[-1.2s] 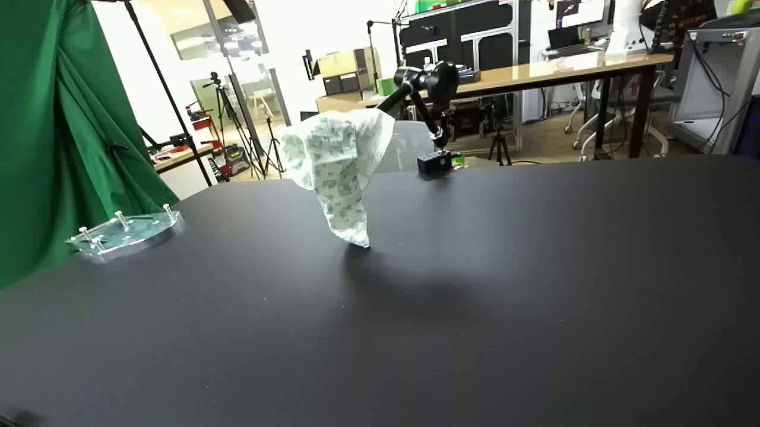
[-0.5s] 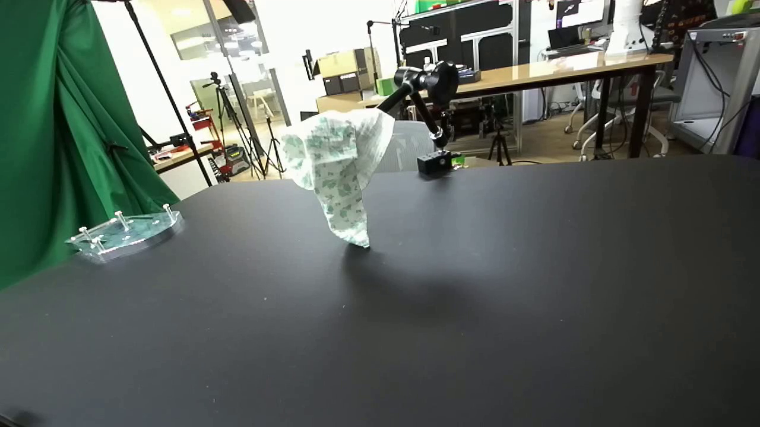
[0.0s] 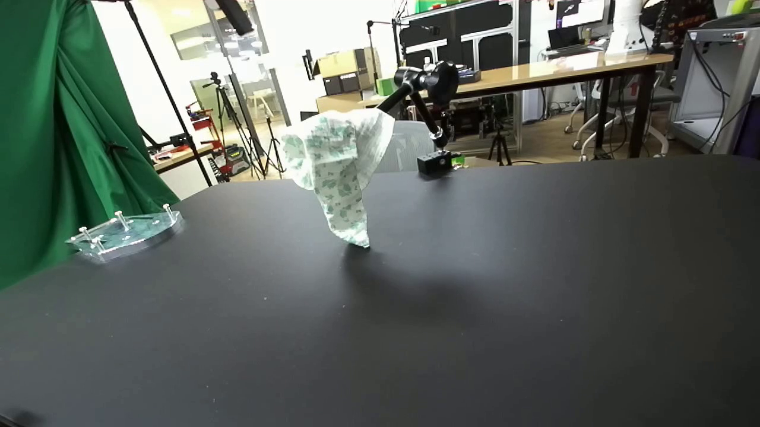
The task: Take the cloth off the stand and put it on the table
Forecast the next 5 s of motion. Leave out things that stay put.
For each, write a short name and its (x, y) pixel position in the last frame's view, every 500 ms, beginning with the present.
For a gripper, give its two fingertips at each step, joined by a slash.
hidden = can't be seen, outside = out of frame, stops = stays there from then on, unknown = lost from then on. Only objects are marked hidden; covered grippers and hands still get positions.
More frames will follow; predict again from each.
white cloth with green floral print: (338, 163) (338, 163) (338, 163) (338, 163) (339, 163) (335, 163) (313, 166) (310, 189) (318, 215) (328, 240) (335, 258)
black two-finger gripper: (247, 34)/(311, 0) (263, 96)/(330, 61) (276, 138)/(339, 110) (288, 147)/(335, 129) (302, 143)/(323, 136) (302, 128)/(313, 128) (284, 116)/(294, 118) (285, 137)/(295, 139) (296, 159)/(306, 162) (308, 181)/(318, 183) (306, 189)/(323, 188)

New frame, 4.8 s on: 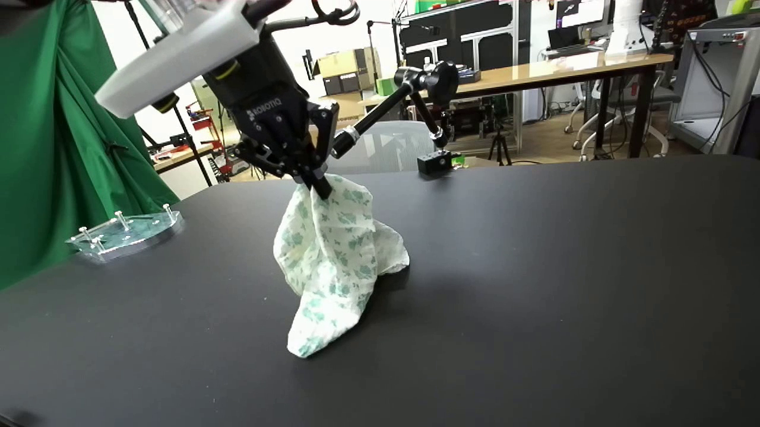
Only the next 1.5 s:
white cloth with green floral print: (334, 255) (338, 263) (342, 272) (344, 278)
black two-finger gripper: (316, 193)/(325, 196) (291, 181)/(320, 176) (266, 169)/(316, 156) (249, 161)/(312, 142)

